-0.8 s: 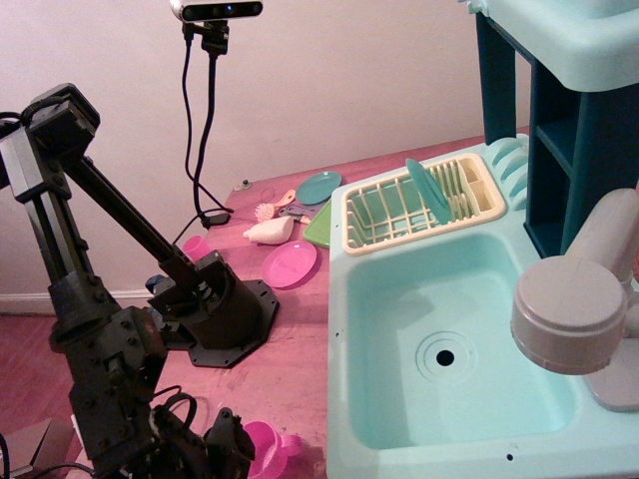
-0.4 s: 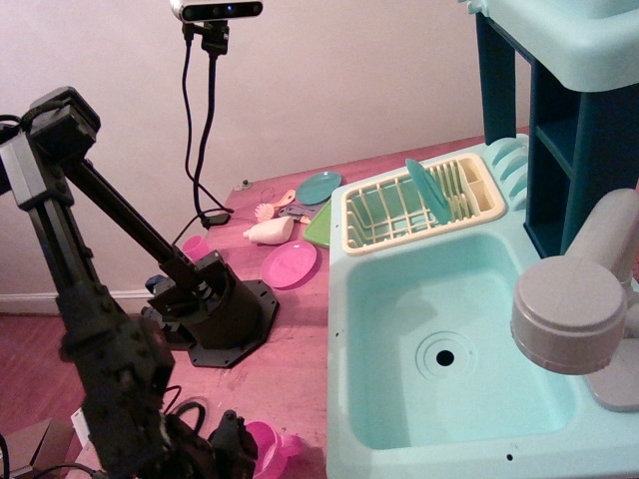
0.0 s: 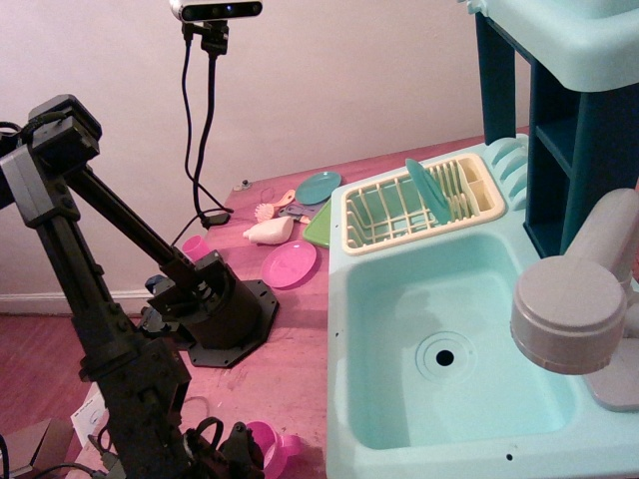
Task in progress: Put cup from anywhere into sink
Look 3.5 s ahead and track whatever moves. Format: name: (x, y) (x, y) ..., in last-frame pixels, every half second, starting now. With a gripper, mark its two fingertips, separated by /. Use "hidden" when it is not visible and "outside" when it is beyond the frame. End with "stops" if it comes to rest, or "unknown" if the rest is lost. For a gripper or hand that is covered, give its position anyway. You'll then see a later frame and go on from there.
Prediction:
pink plastic cup with handle: (266, 451) (266, 455) (266, 445) (263, 401) (263, 308) (342, 295) (400, 329) hidden
black robot gripper: (249, 441)/(254, 467) (250, 447)/(254, 465) (249, 440)/(252, 453) (246, 402)/(248, 415) (244, 315)/(244, 328) (327, 300)/(325, 312) (389, 332)/(386, 345) (440, 349)/(432, 372)

